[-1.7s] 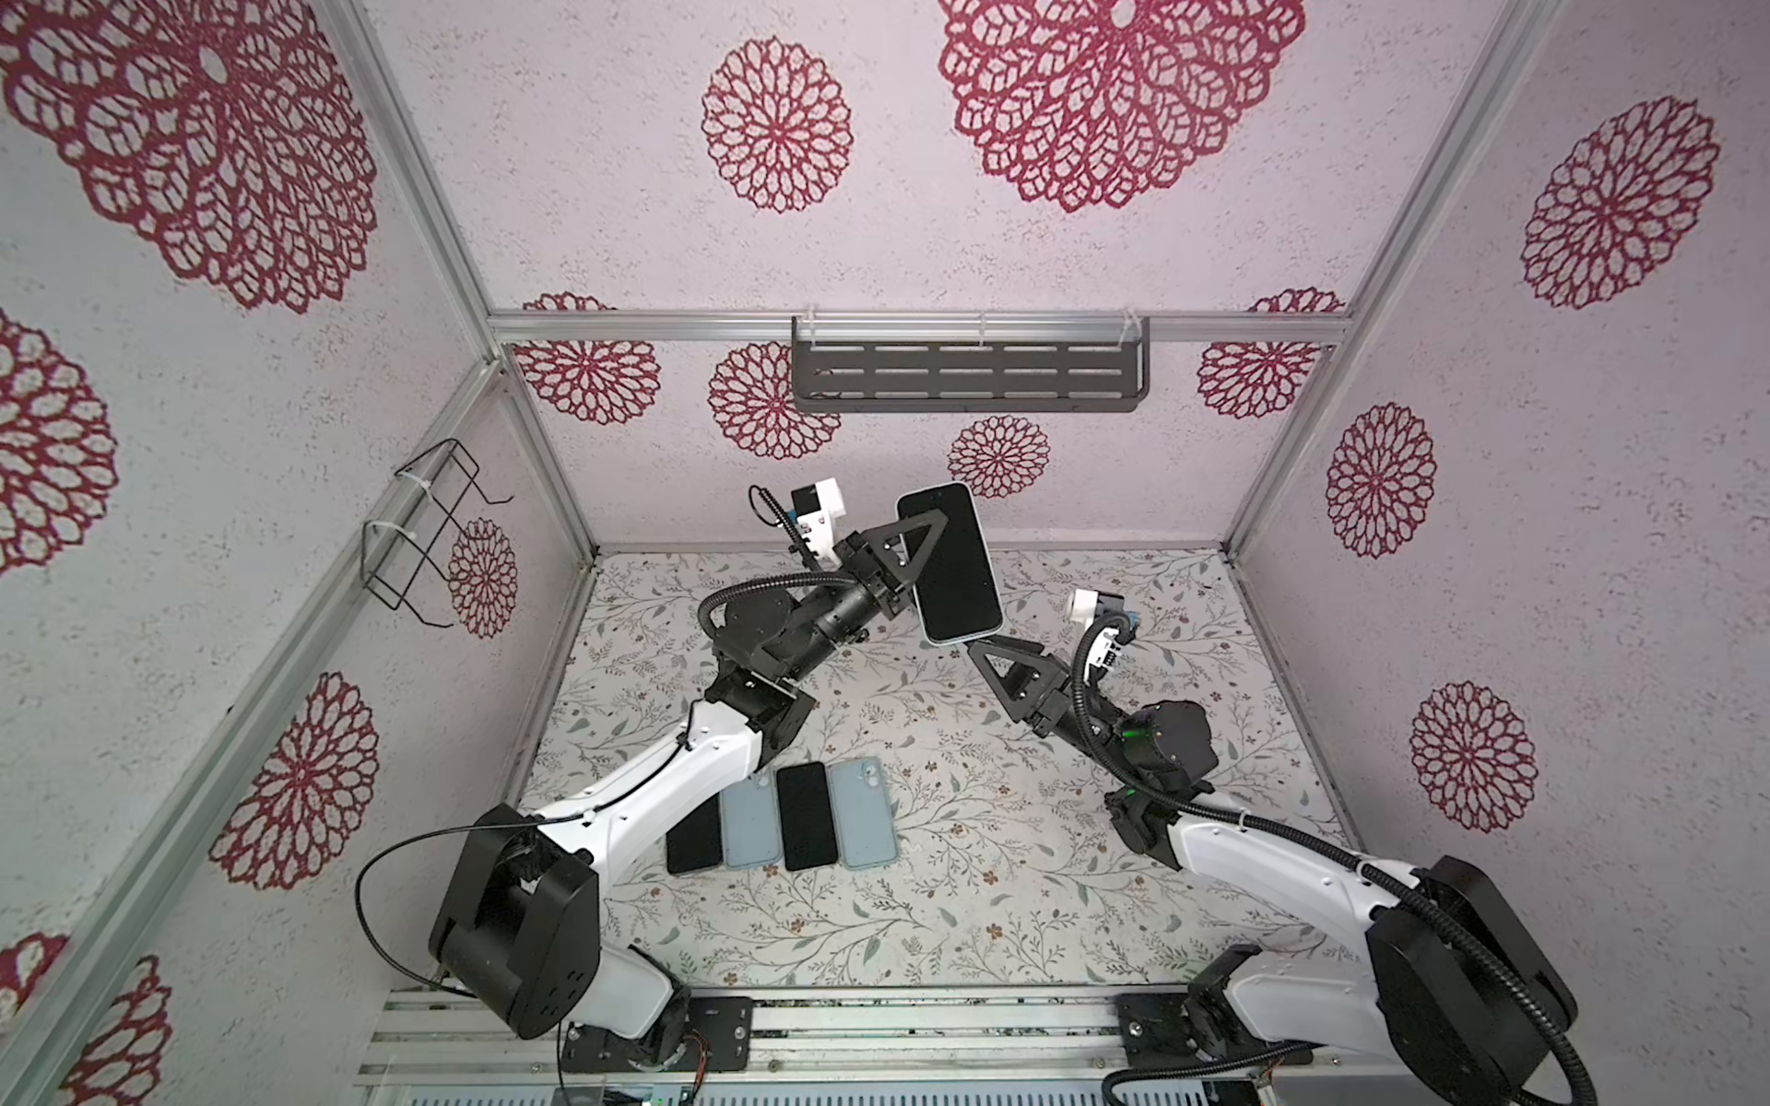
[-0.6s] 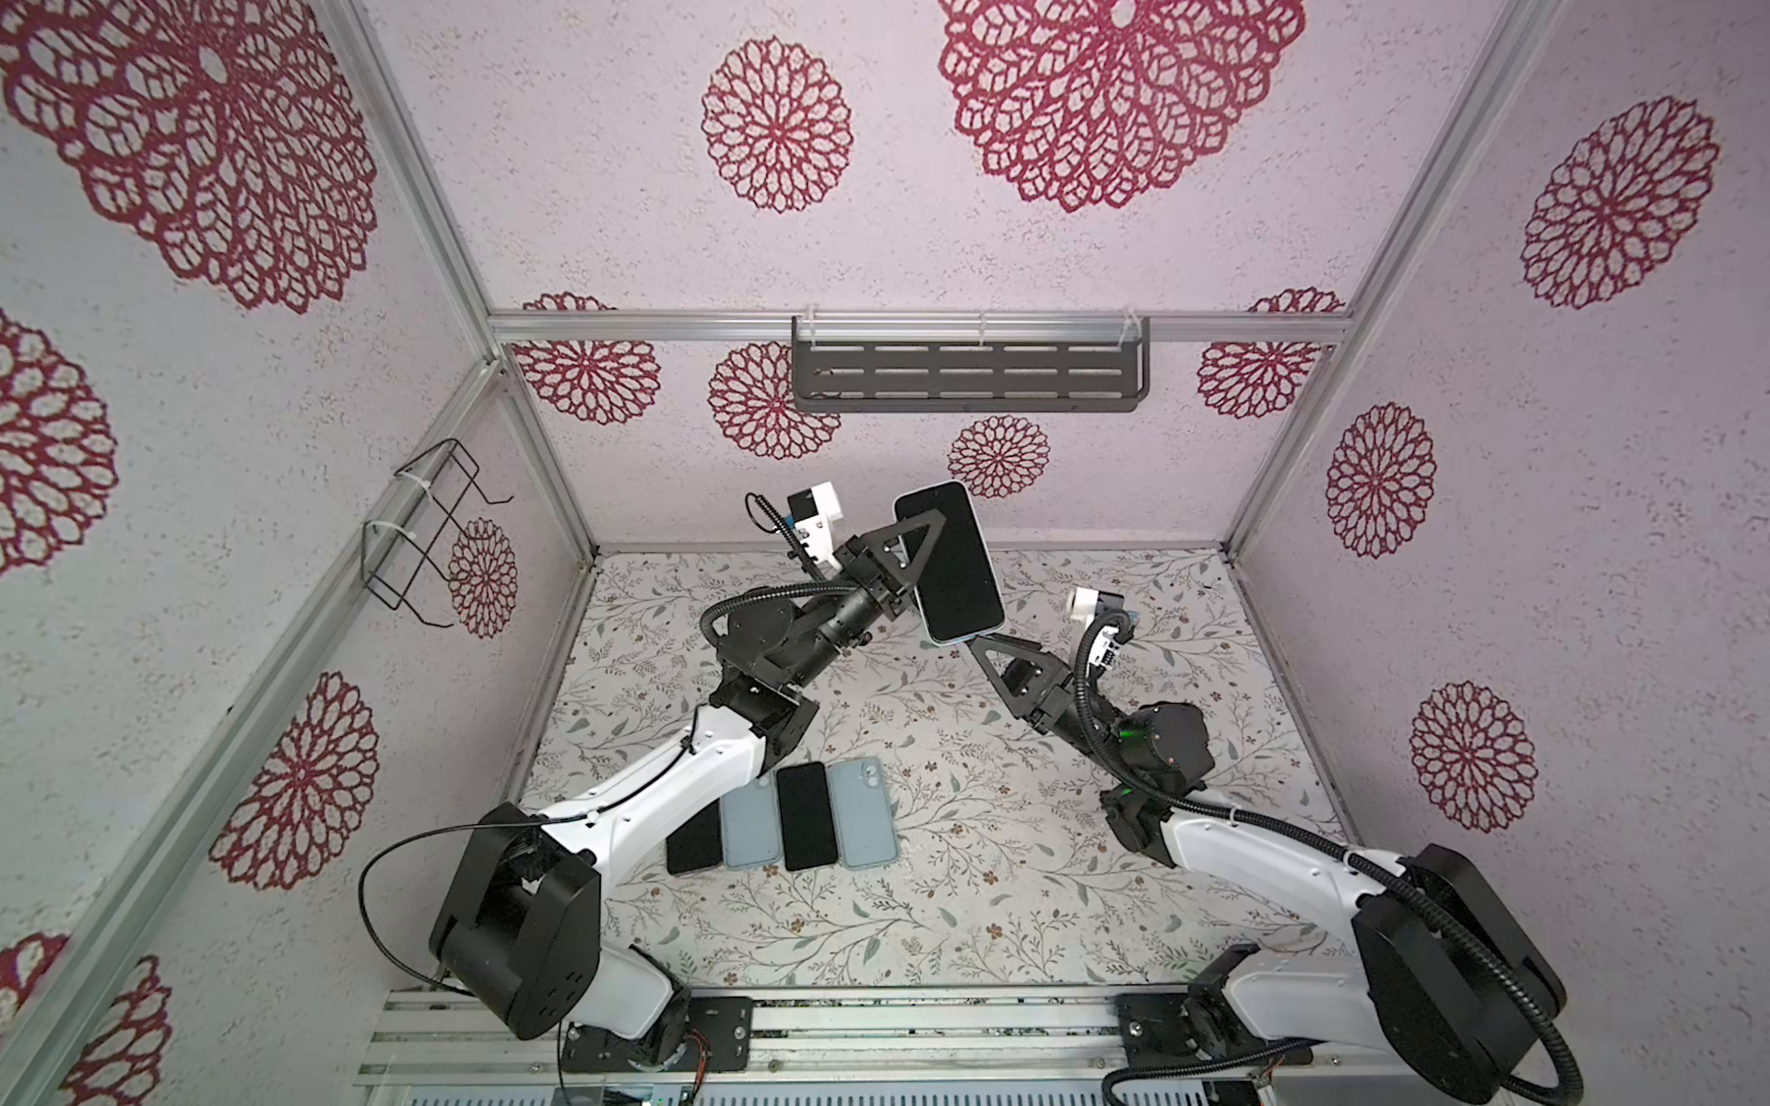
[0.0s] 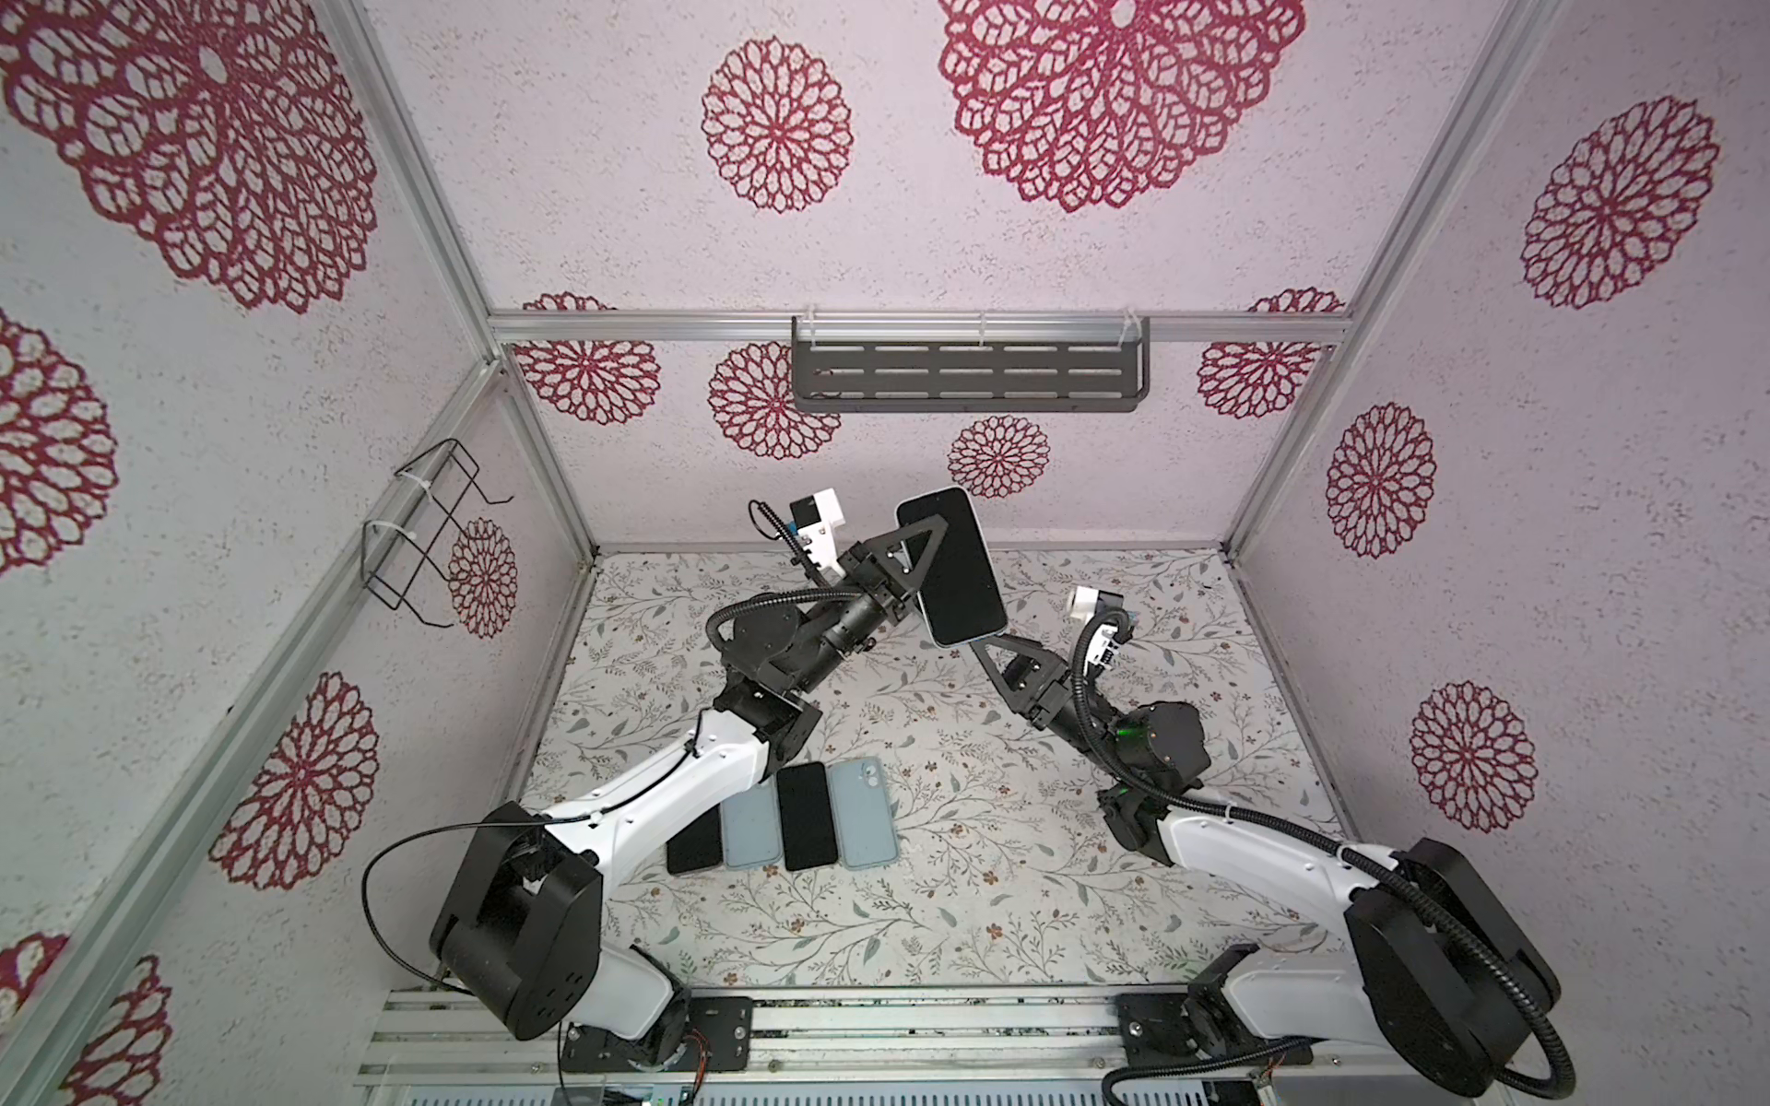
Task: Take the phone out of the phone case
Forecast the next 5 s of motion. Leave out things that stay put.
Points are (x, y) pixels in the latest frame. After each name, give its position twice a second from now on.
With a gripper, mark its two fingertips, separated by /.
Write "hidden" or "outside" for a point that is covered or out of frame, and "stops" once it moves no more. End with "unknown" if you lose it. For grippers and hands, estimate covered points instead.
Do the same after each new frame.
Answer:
black phone: (951, 564) (966, 633) (981, 702) (998, 762) (1022, 785) (1040, 802) hidden hidden hidden hidden (932, 799)
light blue phone case: (951, 567) (966, 635) (981, 703) (998, 762) (1022, 785) (1040, 802) hidden hidden hidden hidden (1018, 785)
robot's left gripper: (946, 528)/(945, 524) (960, 571)/(960, 568) (969, 668)/(980, 647) (956, 721)/(990, 695) (980, 755)/(1043, 781) (968, 793)/(1025, 829) (989, 790)/(1032, 818) (1002, 802)/(1012, 808) (963, 797)/(971, 801) (934, 805)/(941, 810) (939, 821)/(948, 830)
robot's right gripper: (975, 635)/(969, 629) (984, 643)/(983, 642) (1005, 728)/(1006, 729) (1014, 785)/(1017, 787) (1020, 809)/(1022, 811) (1020, 808)/(1023, 811) (1020, 807)/(1023, 810) (1021, 802)/(1024, 805) (1027, 814)/(1031, 817) stops

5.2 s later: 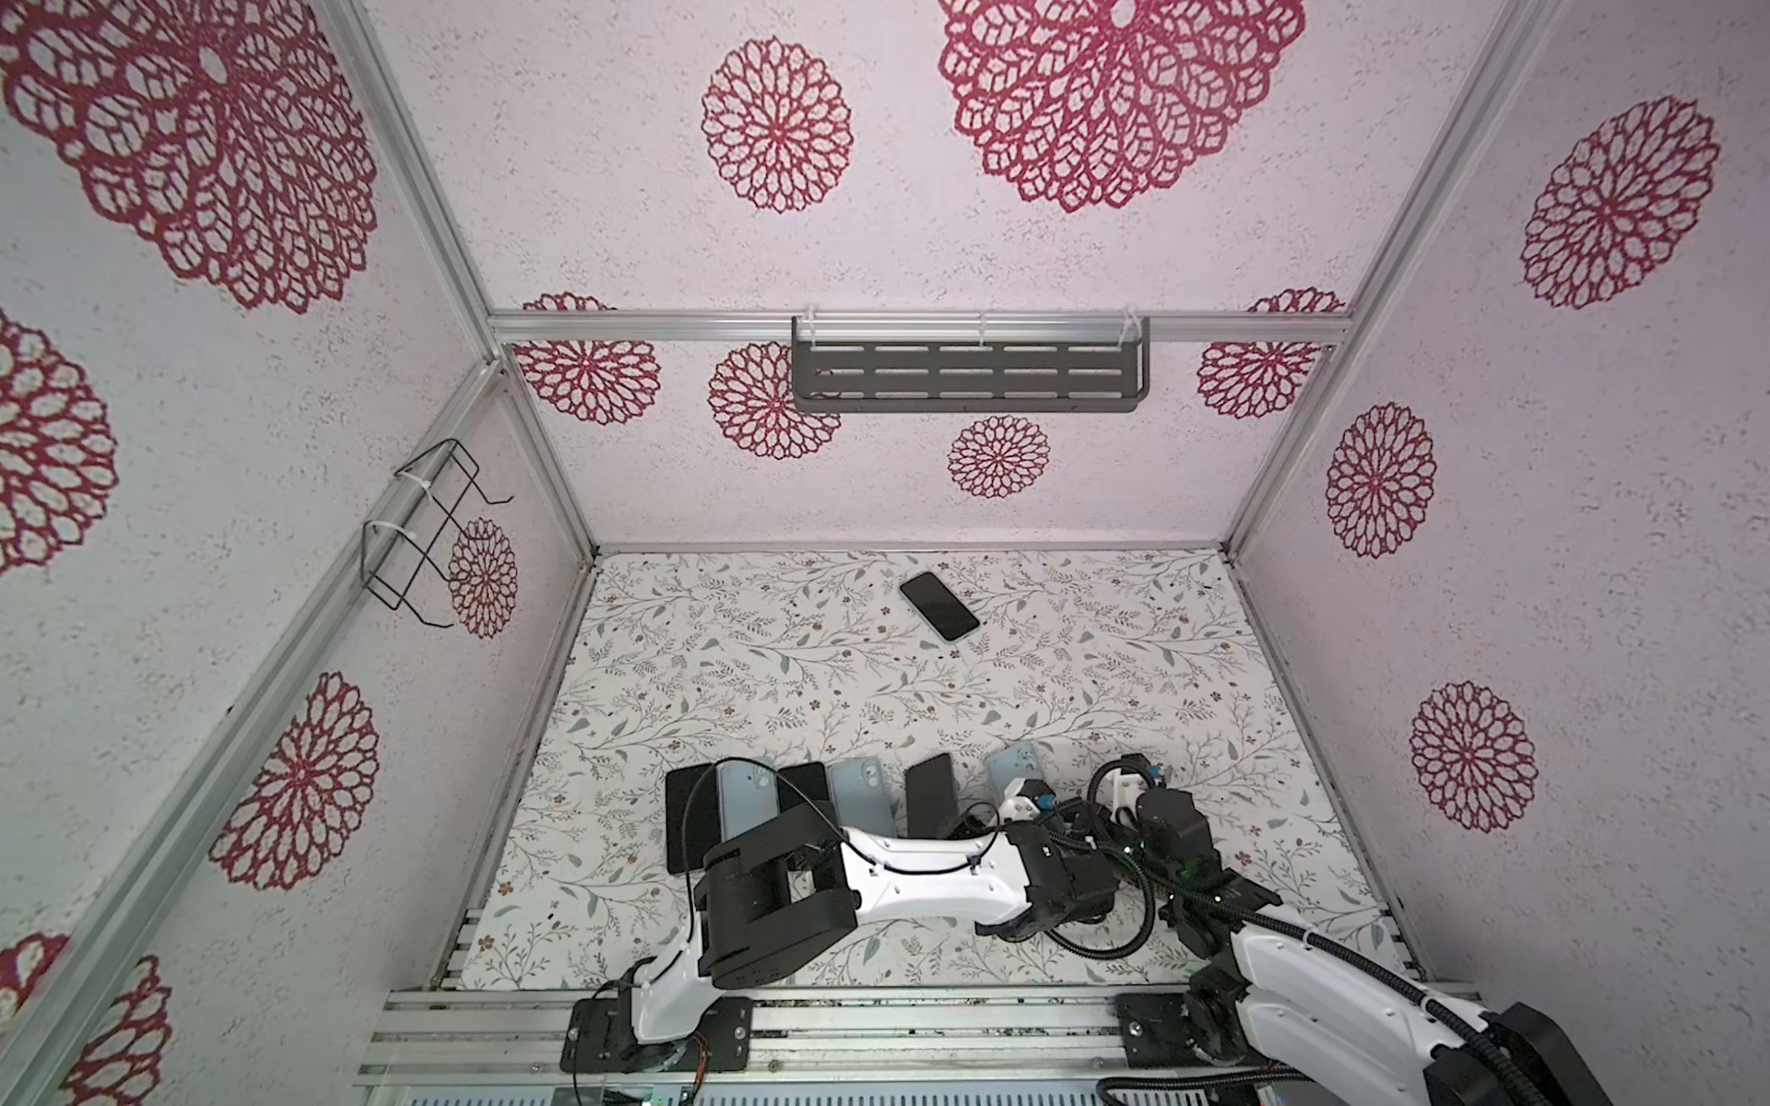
black phone: (932, 799) hidden hidden hidden (885, 817) (868, 821) stops
light blue phone case: (1018, 785) (1002, 789) (986, 792) (968, 797) (940, 803) (924, 810) stops
black phone: (805, 816) (805, 816) (801, 816) (793, 816) (774, 812) (758, 810) stops
light blue phone case: (863, 813) (861, 813) (857, 813) (849, 815) (829, 816) (810, 816) stops
black phone: (694, 818) (694, 818) (694, 818) hidden hidden hidden hidden (647, 807) stops
light blue phone case: (749, 813) (749, 813) (749, 813) hidden hidden hidden (703, 802) stops
robot's left gripper: (943, 826)/(952, 835) (925, 813)/(972, 848) (811, 773)/(891, 784) (746, 732)/(829, 728) (727, 713)/(813, 709) (726, 710)/(812, 705) (750, 696)/(829, 686) (798, 685)/(865, 670) stops
robot's right gripper: (1039, 816)/(1043, 820) (1036, 816)/(1040, 820) (1011, 821)/(1015, 824) (988, 819)/(991, 822) (945, 832)/(948, 835) (925, 822)/(949, 847) (1005, 761)/(1056, 788) (938, 654)/(990, 633) (926, 641)/(969, 615) (930, 636)/(972, 607) (941, 628)/(972, 606)

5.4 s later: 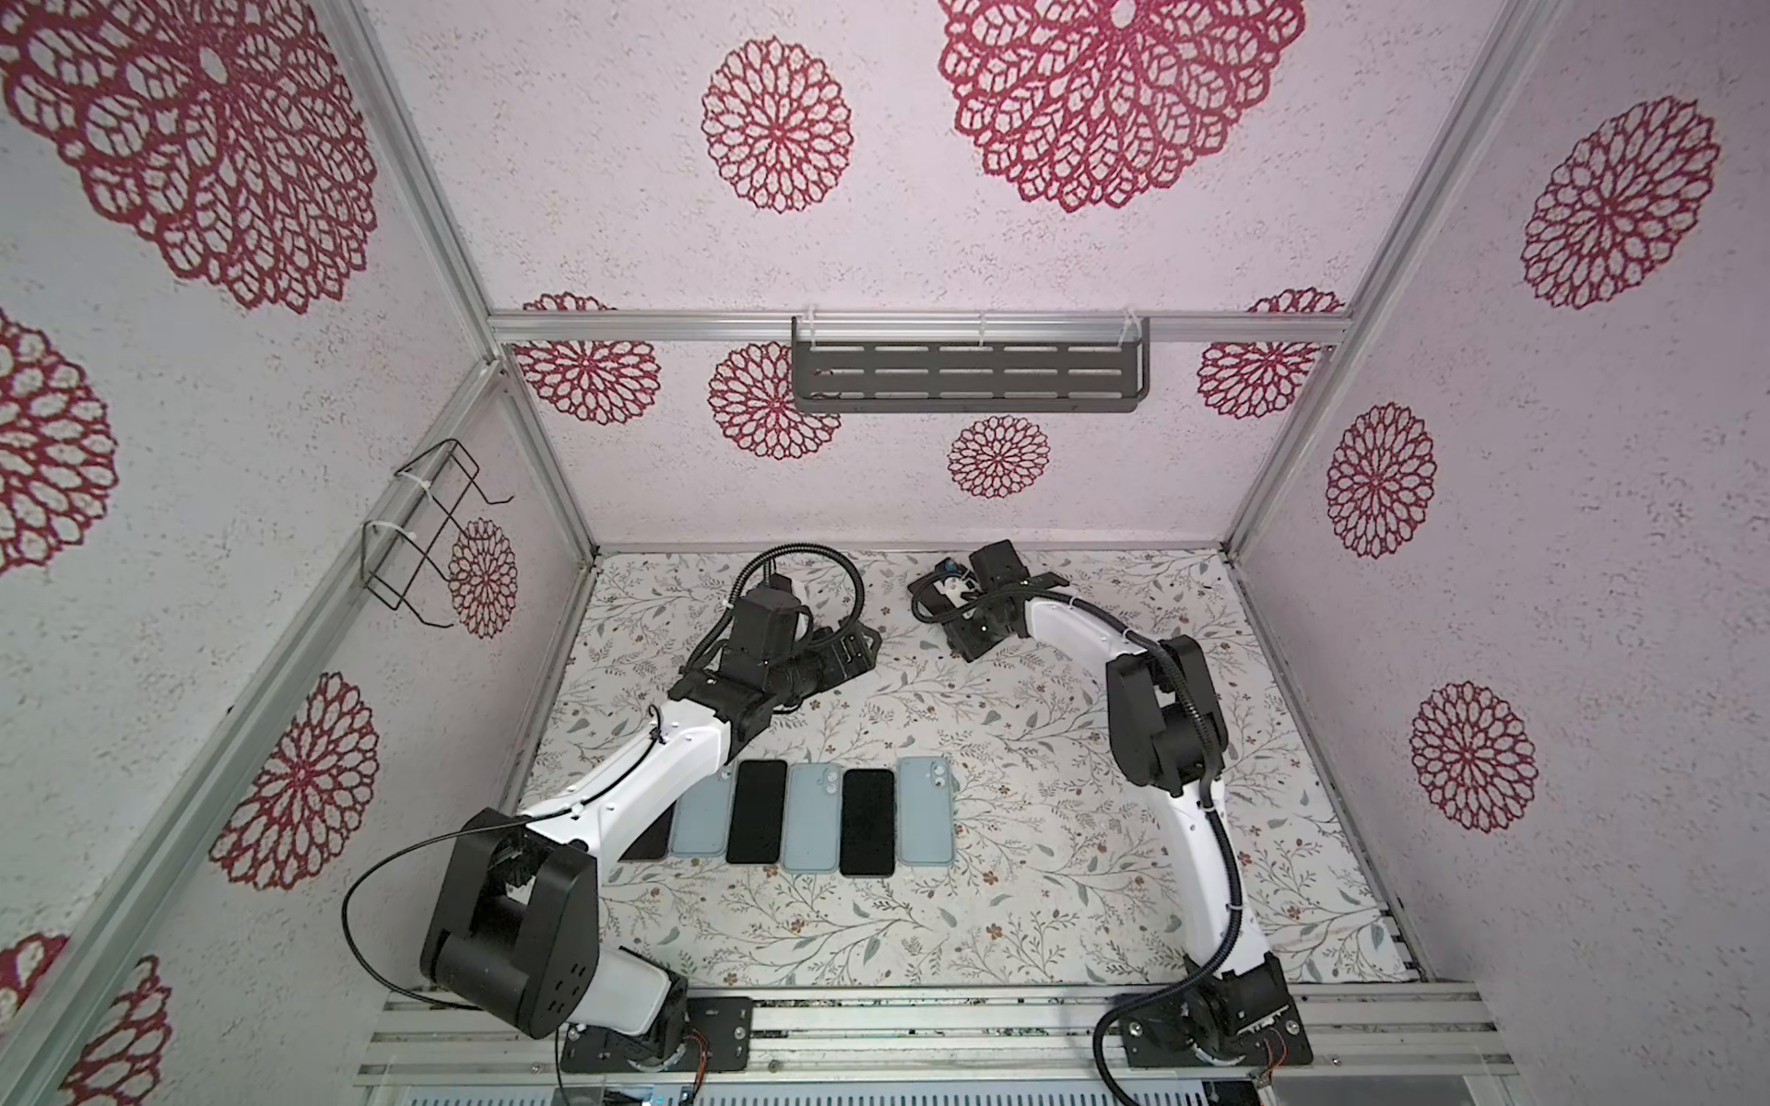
robot's right gripper: (953, 643)/(979, 625) (959, 654)/(986, 638) (971, 688)/(1015, 669) (957, 638)/(1010, 617) (941, 621)/(991, 599) (938, 628)/(986, 605) (942, 631)/(980, 609) (951, 637)/(984, 617) (960, 667)/(1004, 645) (962, 647)/(1012, 624) (960, 642)/(1007, 619)

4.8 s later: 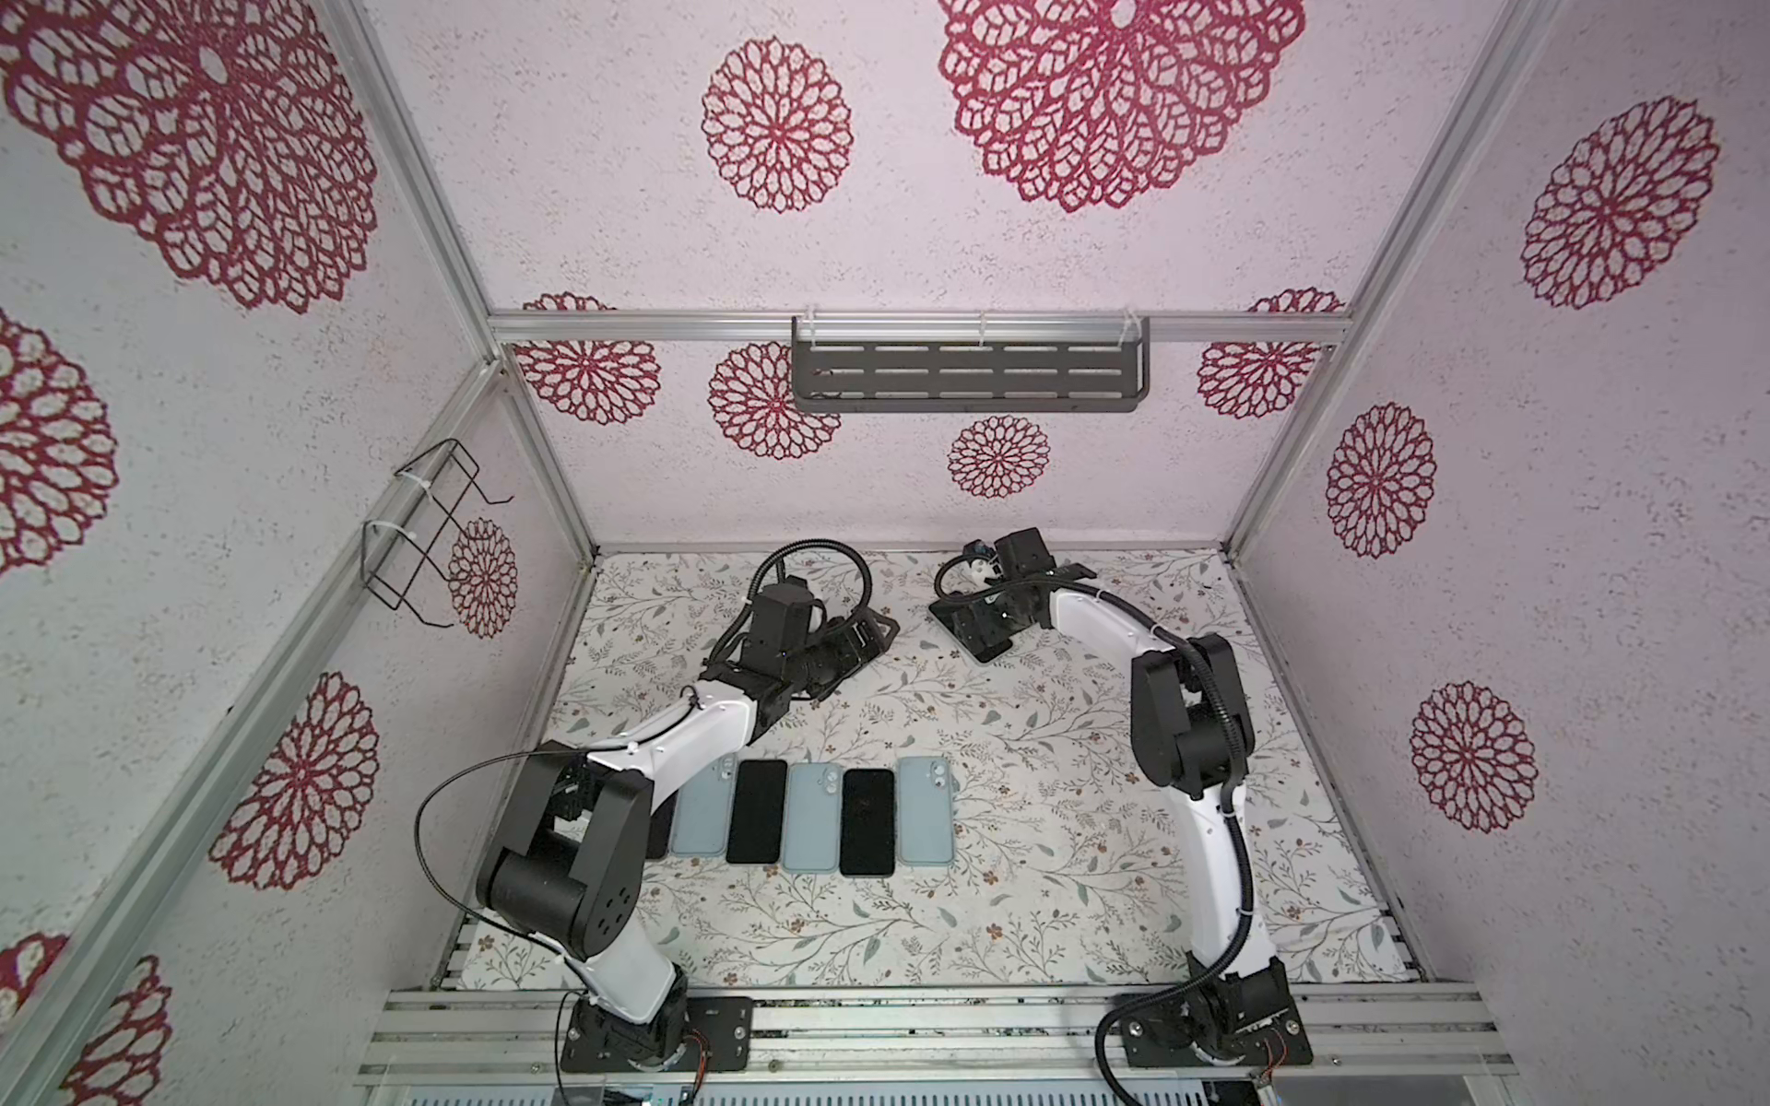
black phone in pale case: (968, 625) (968, 626) (968, 627) (974, 647) (972, 675) (961, 697) (961, 708) (965, 715) (968, 694) (972, 668) (976, 642)
robot's left gripper: (855, 663)/(898, 628) (854, 664)/(897, 629) (855, 663)/(898, 627) (872, 665)/(913, 629) (906, 686)/(942, 645) (926, 697)/(955, 657) (939, 685)/(949, 670) (941, 689)/(945, 684) (944, 618)/(948, 614) (939, 611)/(943, 609) (941, 577)/(945, 575)
robot's right gripper: (961, 632)/(1009, 608) (959, 647)/(1004, 625) (965, 653)/(1000, 634) (973, 680)/(1009, 663) (972, 714)/(1009, 706) (959, 728)/(989, 724) (956, 739)/(985, 737) (964, 743)/(995, 741) (989, 713)/(1027, 699) (1007, 729)/(1039, 714) (1013, 704)/(1013, 691)

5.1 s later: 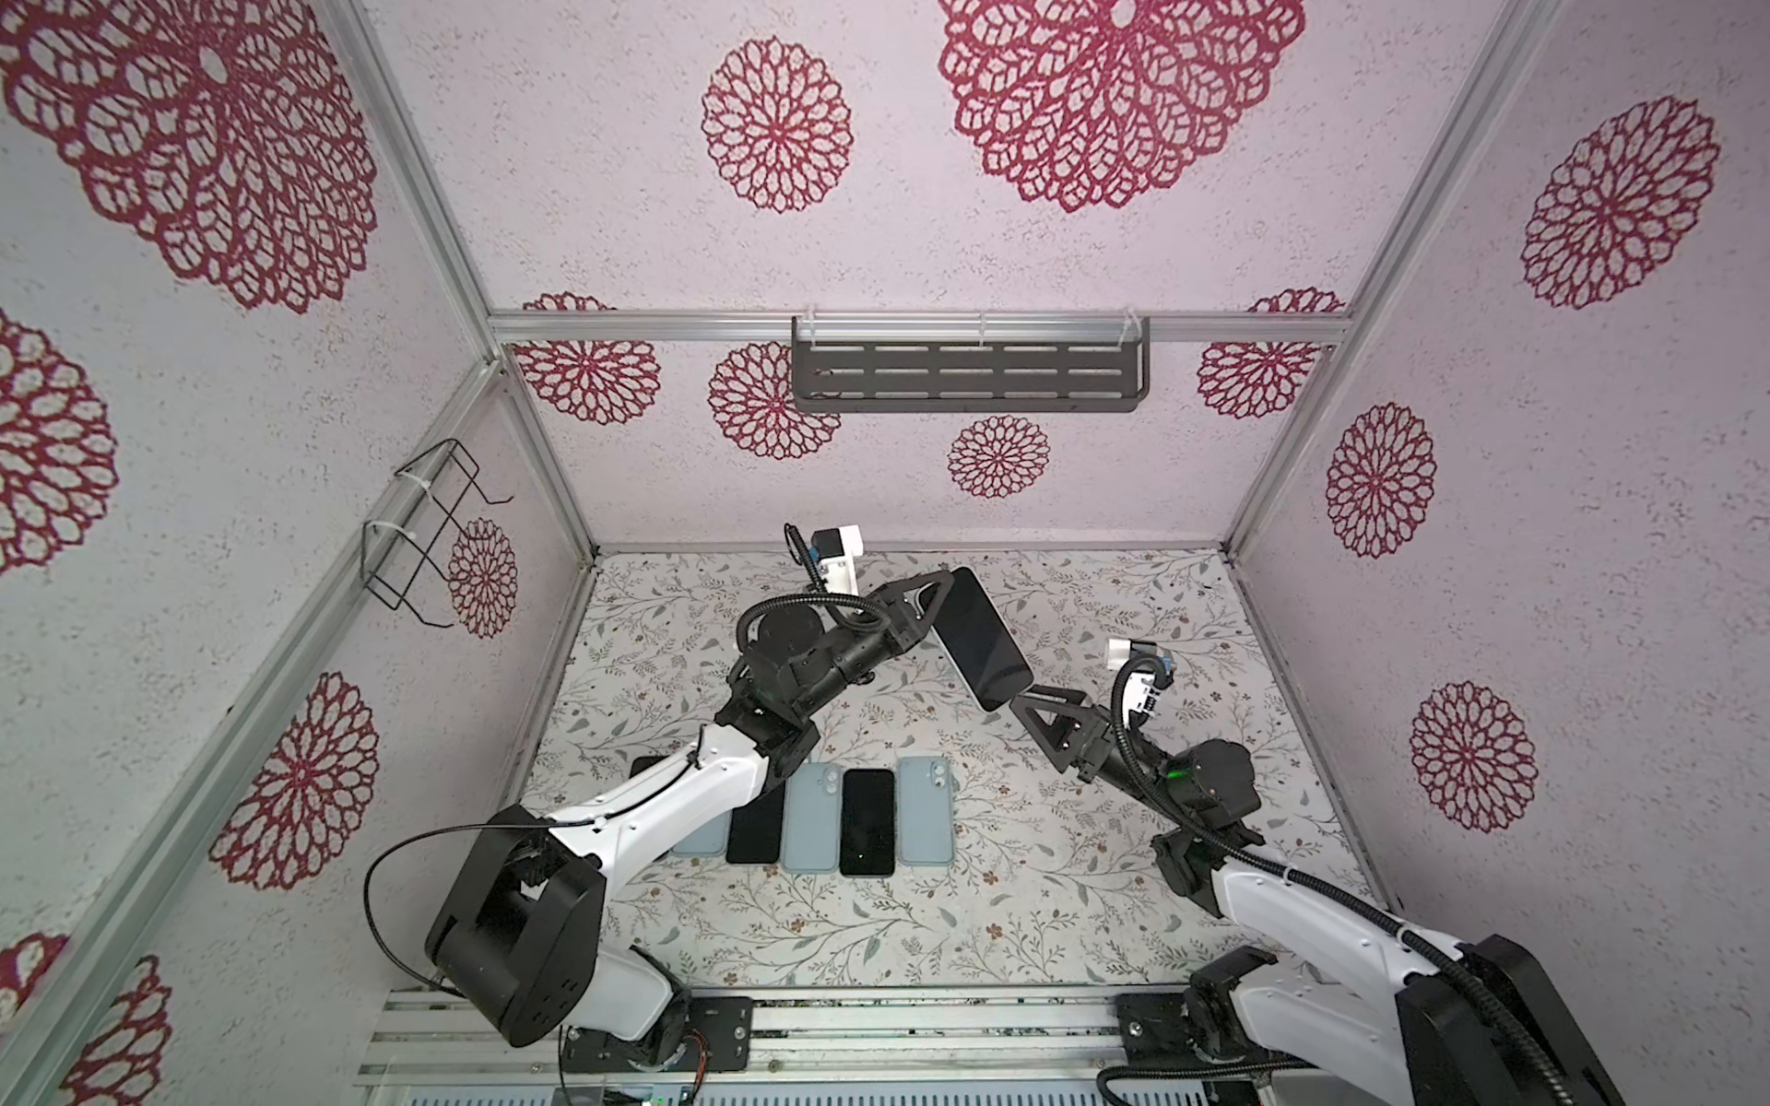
robot's left gripper: (944, 578)/(948, 575) (955, 582)/(958, 580) (954, 594)/(972, 583) (967, 613)/(980, 603) (975, 610)/(976, 608) (934, 595)/(936, 594) (968, 633)/(971, 632) (944, 627)/(946, 626) stops
robot's right gripper: (1012, 701)/(1011, 689) (1005, 674)/(1001, 672) (1009, 673)/(1007, 672) (1012, 667)/(1011, 666) (1010, 669)/(1007, 668) (1040, 749)/(1025, 714) (1039, 746)/(1020, 716) (1051, 726)/(1033, 702) (1036, 704)/(1022, 691) stops

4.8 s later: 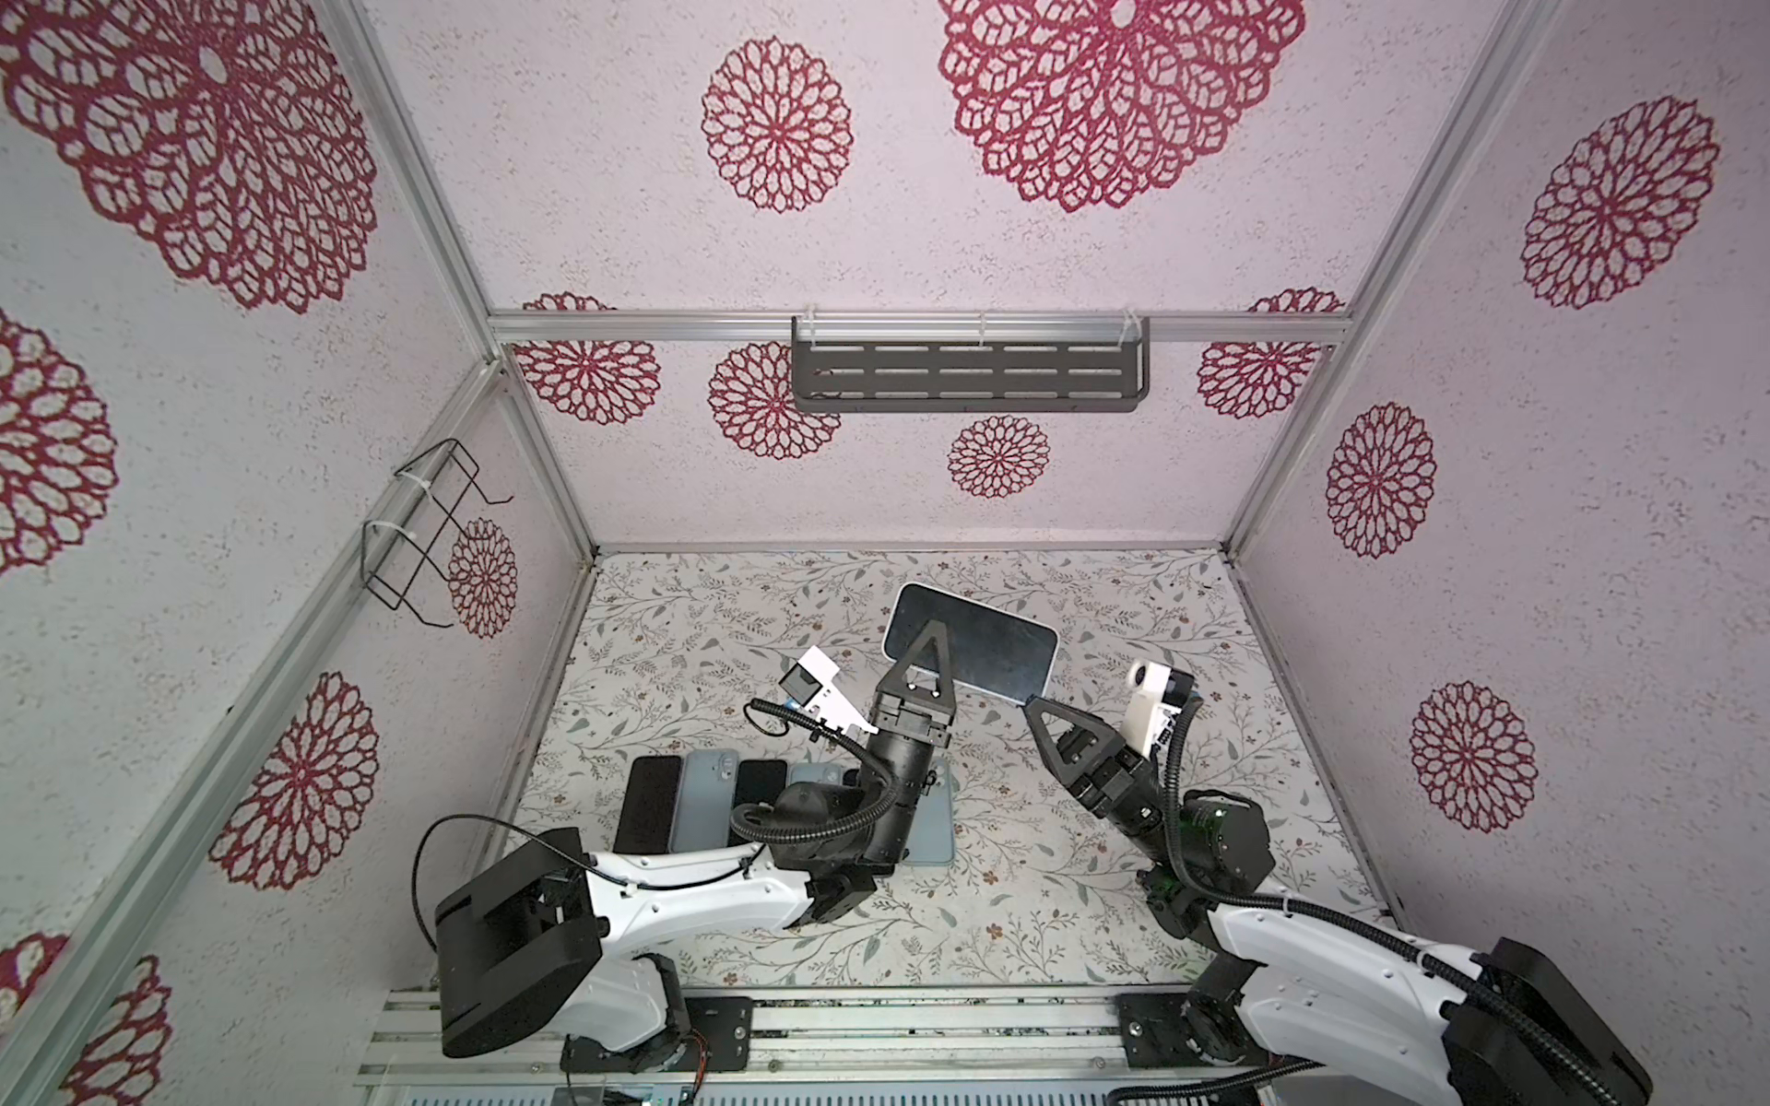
black phone in pale case: (971, 641) (982, 644) (973, 643) (946, 632) (929, 622) (936, 642) (955, 651) (968, 667) (969, 669) (969, 649) (971, 614)
robot's left gripper: (939, 625)/(941, 624) (947, 620)/(948, 618) (956, 620)/(956, 617) (889, 581)/(891, 577) (941, 603)/(945, 604) (918, 625)/(921, 622) (940, 609)/(942, 608) (972, 626)/(975, 627) (964, 622)/(968, 624) (968, 621)/(970, 622) (994, 557)/(994, 559)
robot's right gripper: (1026, 703)/(1024, 701) (1028, 722)/(1026, 717) (1024, 727)/(1025, 720) (1033, 803)/(1036, 736) (1018, 783)/(1007, 726) (1010, 767)/(997, 715) (1024, 749)/(1020, 706) (1023, 750)/(1016, 711) (1014, 741)/(1010, 722) (1013, 738)/(1011, 730) (995, 705)/(992, 695)

